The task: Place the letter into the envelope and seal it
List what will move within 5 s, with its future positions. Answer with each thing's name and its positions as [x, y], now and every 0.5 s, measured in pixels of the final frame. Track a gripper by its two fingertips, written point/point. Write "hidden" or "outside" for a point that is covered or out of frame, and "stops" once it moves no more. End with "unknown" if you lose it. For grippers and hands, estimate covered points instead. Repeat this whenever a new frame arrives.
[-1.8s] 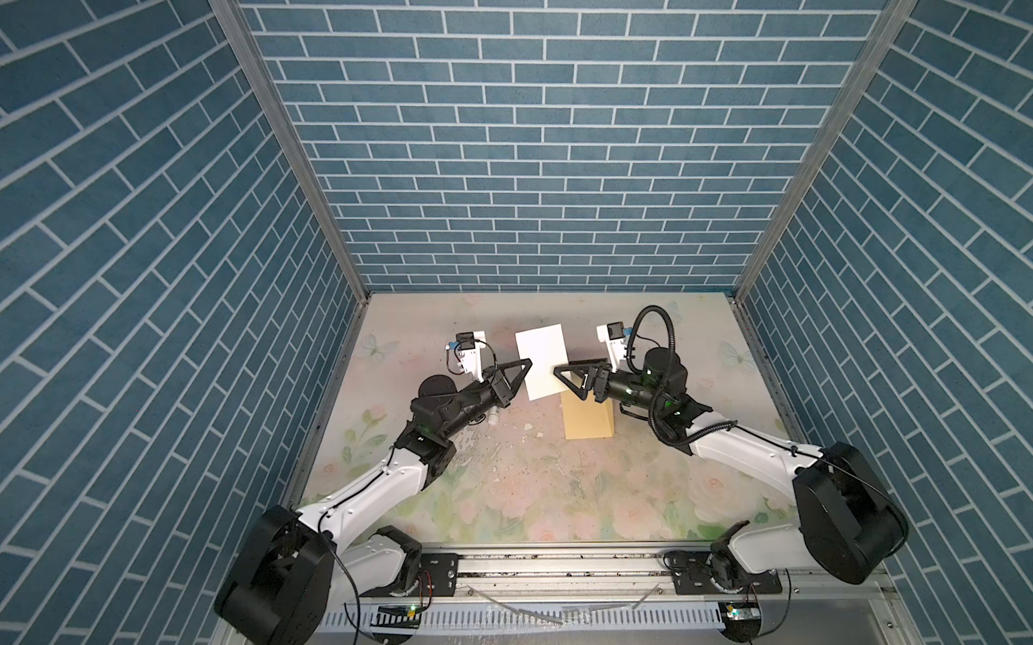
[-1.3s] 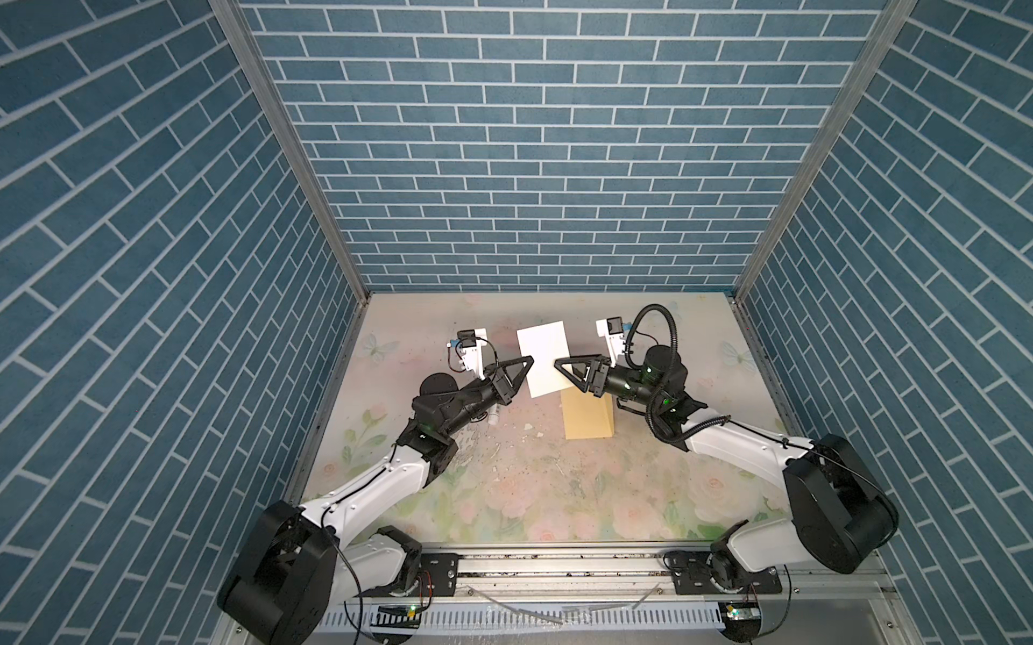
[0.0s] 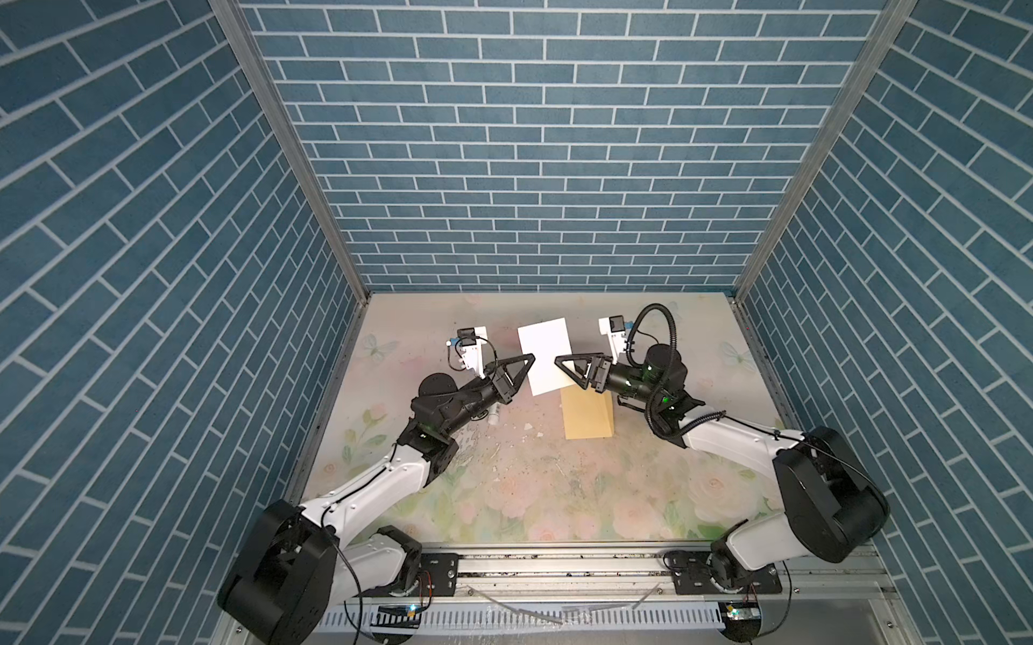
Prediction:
white paper letter: [547, 356] [553, 358] [567, 364] [605, 384] stops
robot's left gripper: [533, 357]/[533, 357] [535, 359]/[535, 359] [537, 366]/[546, 366] [555, 386]/[574, 387] [564, 387]/[582, 387] stops
robot's right gripper: [556, 359]/[565, 359] [555, 358]/[556, 358] [574, 361]/[575, 361] [613, 382]/[614, 382] [623, 382]/[624, 382] [624, 384]/[624, 384] [622, 389]/[623, 389] [616, 380]/[617, 380] [611, 383]/[612, 383] [606, 388]/[607, 388] [604, 389]/[606, 389]

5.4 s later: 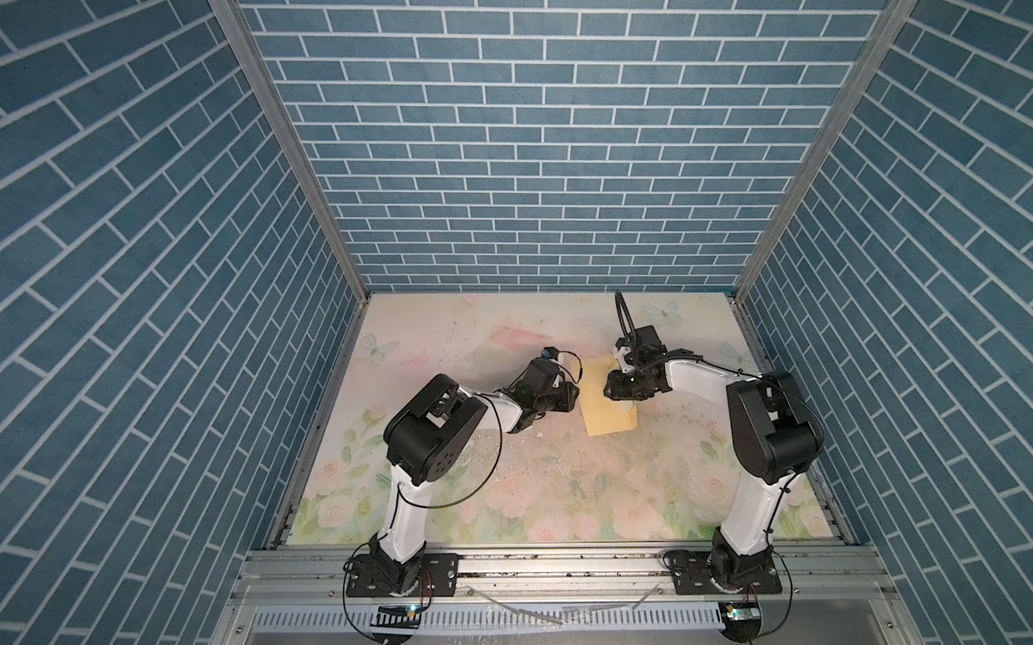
white paper letter: [617, 389] [620, 389] [613, 397] [606, 403] [607, 403] [607, 403] [607, 403] [606, 402] stops

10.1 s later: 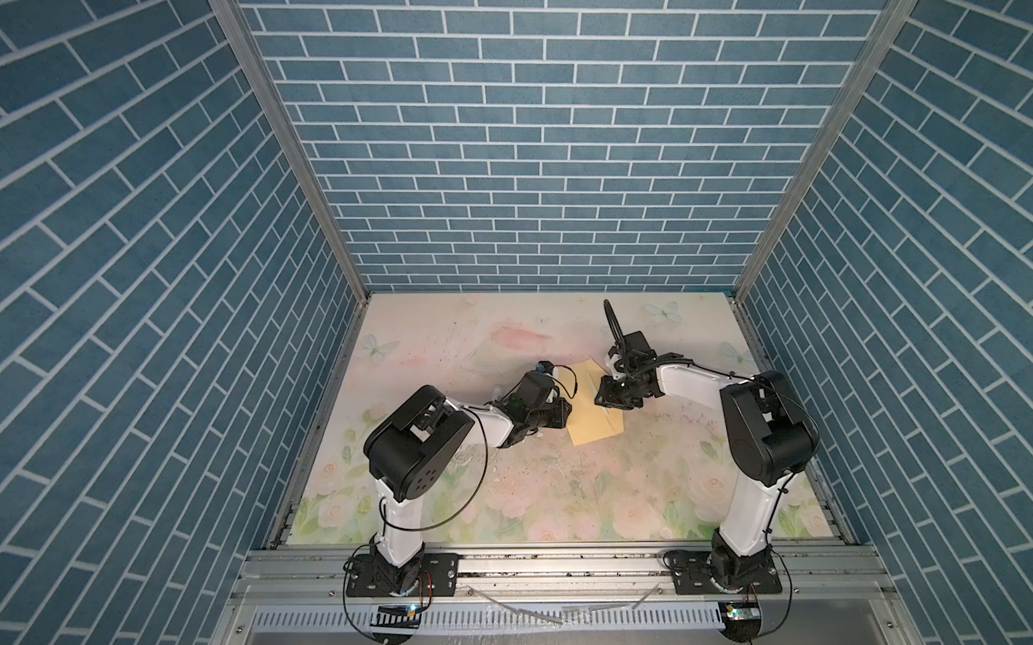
tan envelope: [591, 403] [589, 403] [589, 403] [588, 403] [587, 403] [587, 393] [589, 391] [593, 394] [598, 393] [604, 390] [615, 395]
robot's left gripper: [560, 407]/[571, 408] [561, 407]/[571, 407] [559, 405]/[572, 406] [530, 368]/[559, 376] [513, 374]/[547, 384] [517, 374]/[549, 384] [527, 374]/[555, 385] [589, 370]/[615, 391] [612, 386]/[632, 404] [622, 396]/[626, 401] [628, 392]/[628, 392]
robot's right gripper: [595, 403]/[605, 404] [591, 404]/[598, 406] [592, 391]/[603, 393] [605, 371]/[632, 372] [601, 386]/[617, 388] [604, 383]/[605, 383] [611, 382]/[625, 398] [653, 371]/[687, 386] [689, 383]/[724, 402] stops

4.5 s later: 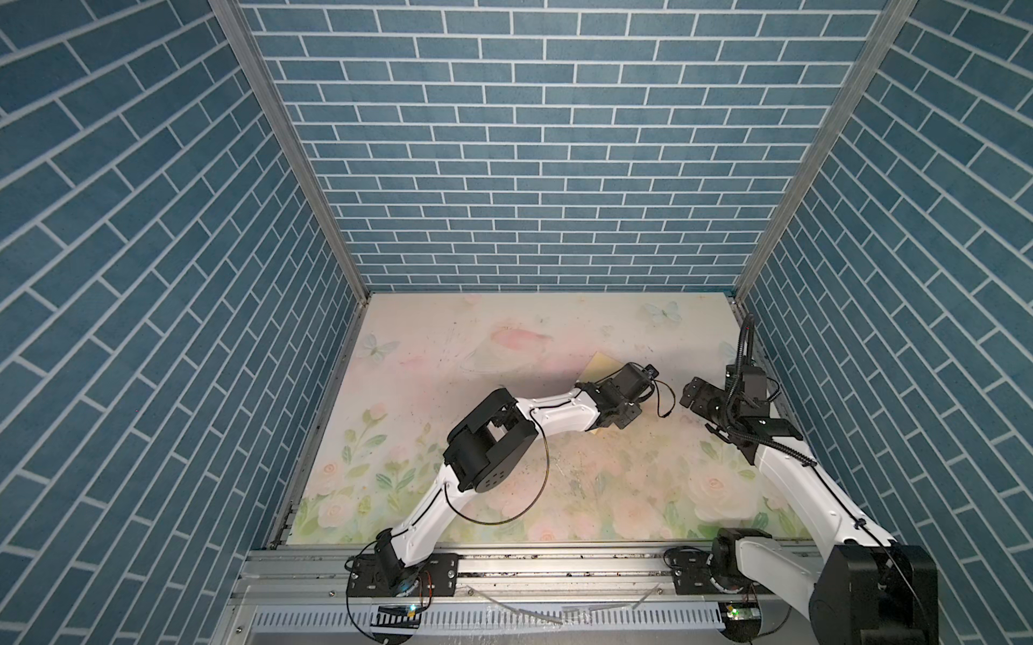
tan envelope: [604, 390] [615, 395] [603, 404] [585, 407] [579, 406] stops
robot's left gripper: [622, 396]/[626, 401] [628, 392]/[628, 392] [603, 417]/[603, 417] [587, 430]/[587, 431] [586, 408]/[592, 431] [564, 384]/[571, 390] [564, 400]/[564, 400] [558, 408]/[558, 408] [557, 407]/[557, 407] [554, 405]/[557, 405] [508, 367]/[532, 373]
robot's right gripper: [687, 388]/[720, 407] [683, 387]/[717, 405] [674, 389]/[706, 405] [656, 394]/[684, 408] [639, 396]/[664, 406] [605, 393]/[614, 395] [583, 414]/[589, 414] [580, 425]/[586, 425] [585, 439]/[590, 439] stops

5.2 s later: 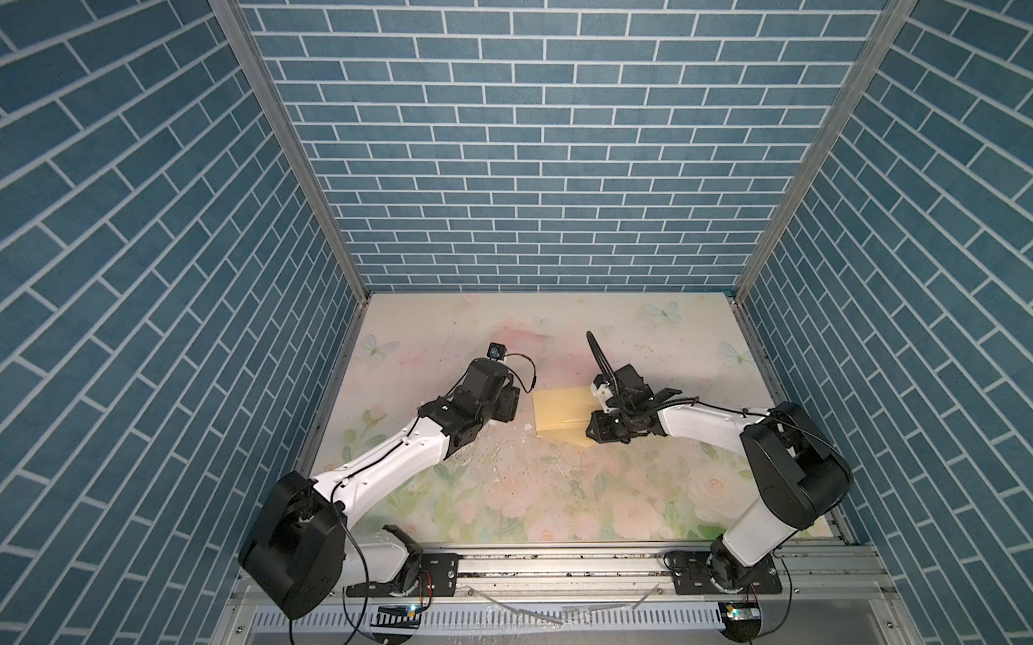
white glue stick: hidden hidden hidden hidden [513, 385] [521, 383] [528, 386] stops
robot's left gripper: [487, 384]/[515, 391] [476, 407]/[504, 413] [486, 406]/[507, 411] [492, 406]/[503, 408] [498, 403]/[507, 406] [516, 390]/[524, 395] [526, 388]/[533, 395] [530, 387]/[537, 395] stops
robot's right gripper: [587, 434]/[595, 434] [586, 434]/[595, 433] [586, 435]/[595, 434] [586, 434]/[594, 433] [580, 423]/[596, 421] [573, 375]/[597, 368] [549, 377]/[569, 371] [537, 374]/[551, 370] stops

